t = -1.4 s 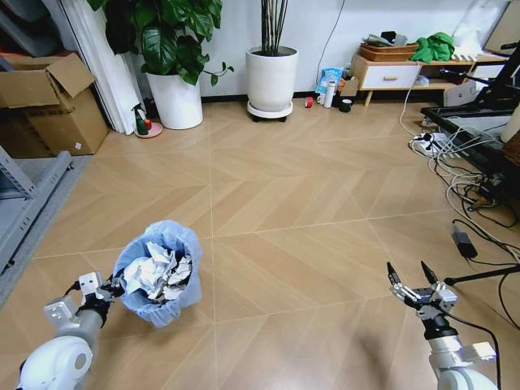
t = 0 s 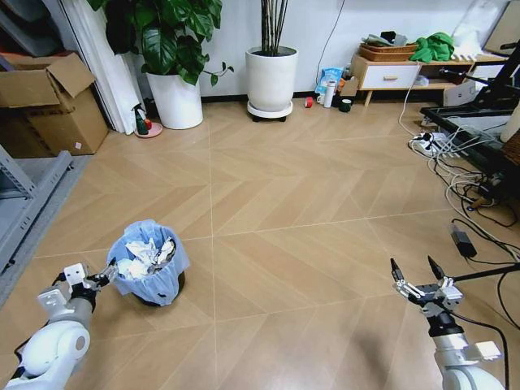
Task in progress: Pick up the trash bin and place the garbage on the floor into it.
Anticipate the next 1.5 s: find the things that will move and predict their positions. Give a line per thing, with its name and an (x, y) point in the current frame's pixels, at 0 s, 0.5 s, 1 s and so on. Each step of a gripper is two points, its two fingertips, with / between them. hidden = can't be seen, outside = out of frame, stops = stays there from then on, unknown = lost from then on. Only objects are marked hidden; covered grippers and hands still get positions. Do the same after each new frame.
robot's left gripper: (90, 272)/(116, 262) (112, 235)/(145, 231) (126, 237)/(157, 233) (128, 239)/(160, 235)
robot's right gripper: (426, 260)/(395, 263) (403, 223)/(373, 224) (377, 222)/(350, 220) (379, 221)/(351, 219)

